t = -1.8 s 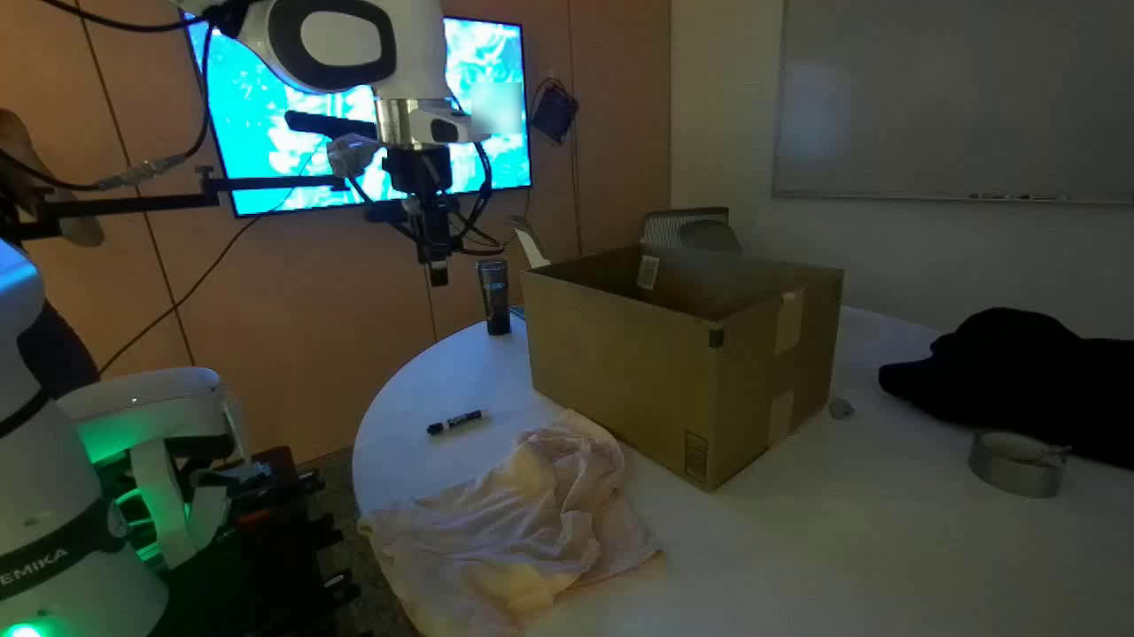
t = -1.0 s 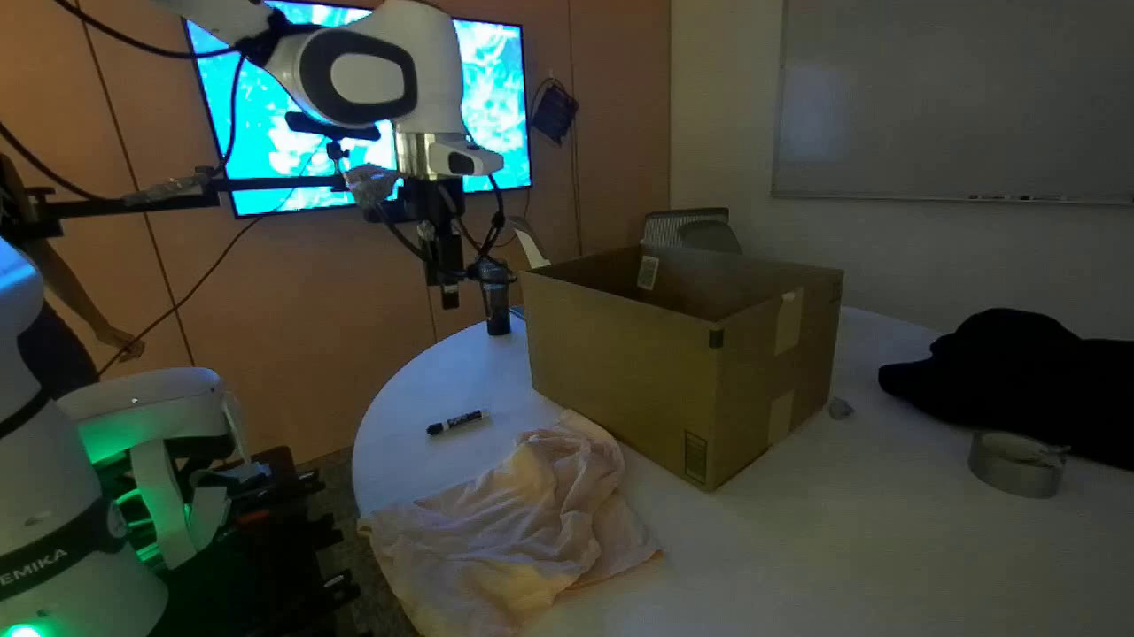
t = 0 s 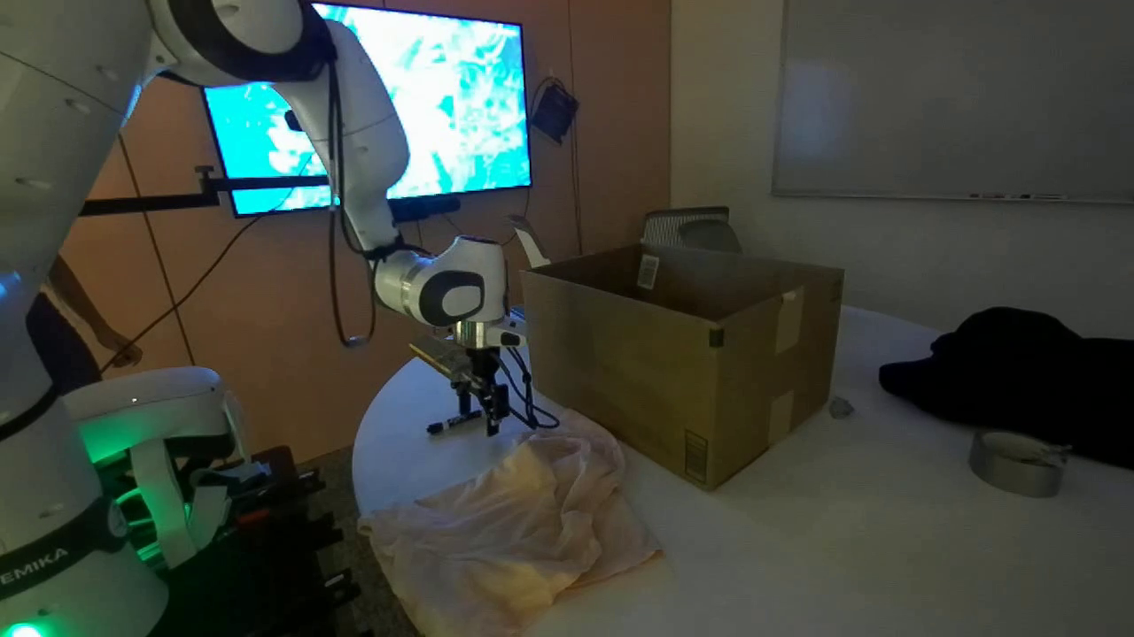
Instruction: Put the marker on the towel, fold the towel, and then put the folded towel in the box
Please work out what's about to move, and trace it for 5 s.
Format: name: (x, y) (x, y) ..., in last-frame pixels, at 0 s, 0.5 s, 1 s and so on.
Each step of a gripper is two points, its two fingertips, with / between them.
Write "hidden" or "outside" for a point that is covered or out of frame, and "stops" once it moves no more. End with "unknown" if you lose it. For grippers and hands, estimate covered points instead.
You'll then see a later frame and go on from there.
black marker: (455, 421) (459, 429) (459, 428) (459, 427) (459, 428) (457, 428) (456, 425) (480, 423) (519, 455) (532, 492) (536, 500)
gripper: (493, 433)/(466, 414) (505, 436)/(478, 418) (505, 435)/(478, 418) (493, 436)/(466, 419) (485, 440)/(460, 423) (469, 437)/(460, 430) (457, 441)/(455, 439) (488, 435)/(485, 433) (533, 471)/(531, 469) (545, 517)/(543, 514) (548, 521)/(543, 502)

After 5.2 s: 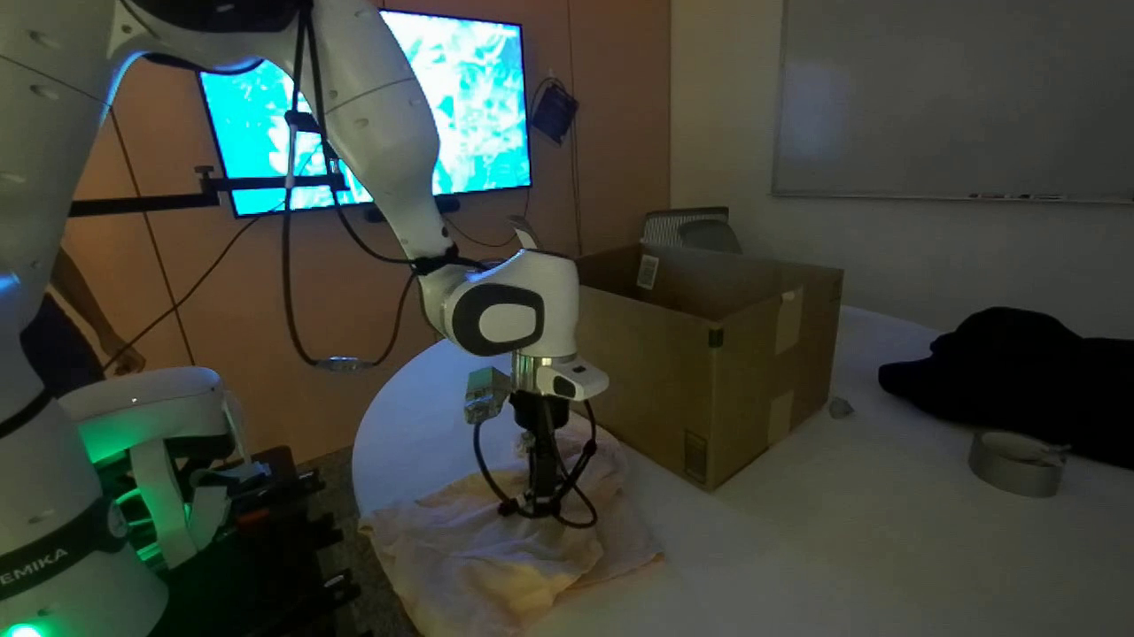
pale pink towel: (514, 529) (514, 529) (514, 529) (514, 529) (513, 529) (511, 528) (524, 508) (552, 484) (563, 471) (559, 466) (556, 462)
gripper: (542, 515)/(536, 488) (494, 503)/(495, 467) (454, 539)/(474, 498) (441, 584)/(477, 538) (435, 600)/(473, 557) (454, 577)/(467, 560) (483, 524)/(483, 523) (519, 453)/(519, 453) (543, 436)/(543, 436) (550, 435)/(546, 424) (536, 411)/(519, 392)

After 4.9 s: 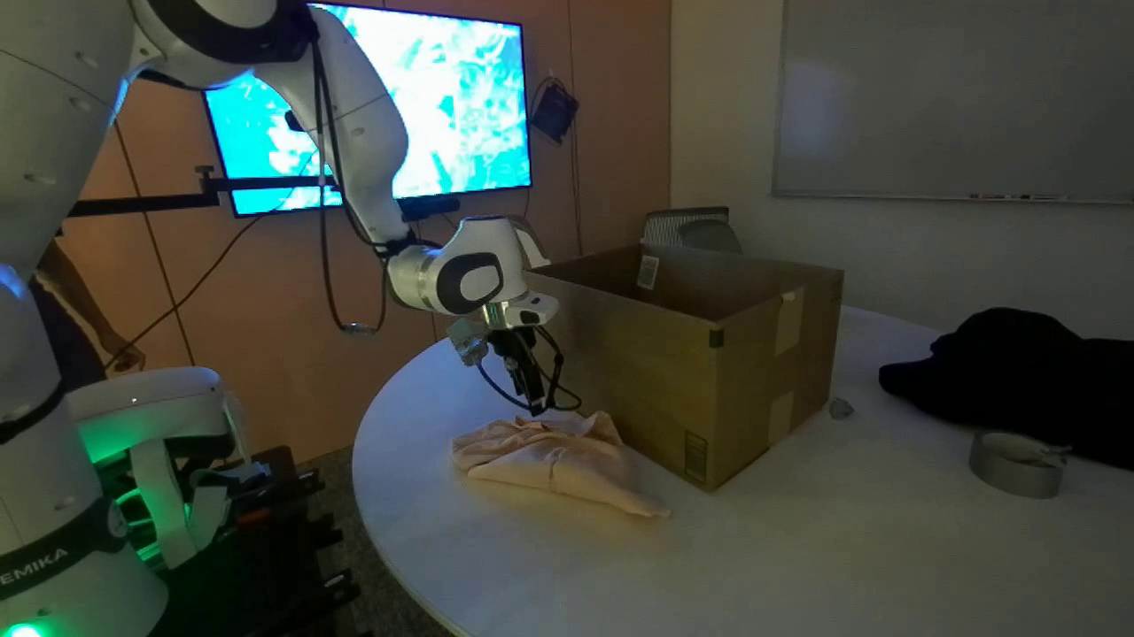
pale pink towel: (556, 462) (556, 462) (556, 462) (558, 463) (573, 466) (587, 469) (586, 470) (587, 450) (597, 410) (607, 369) (611, 306)
gripper: (537, 414)/(523, 395) (535, 411)/(516, 393) (540, 425)/(526, 407) (525, 459)/(516, 437) (537, 498)/(533, 463) (559, 489)/(552, 454) (563, 480)/(560, 464) (562, 469)/(560, 464) (567, 431)/(565, 426) (584, 368)/(581, 366) (590, 291)/(589, 290)

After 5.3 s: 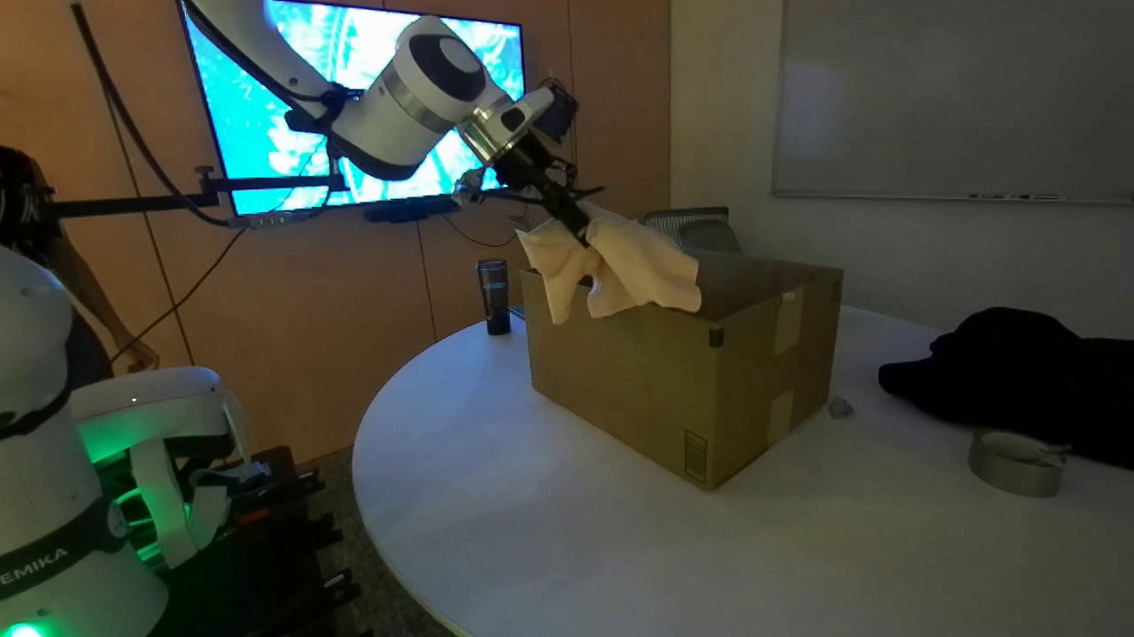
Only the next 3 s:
pale pink towel: (611, 262) (631, 224) (641, 263) hidden hidden hidden hidden
gripper: (595, 245)/(593, 245) (614, 202)/(612, 202) (625, 240)/(622, 239) (634, 267)/(623, 262) (614, 265)/(592, 255) (522, 254)/(500, 241) (435, 244)/(415, 233)

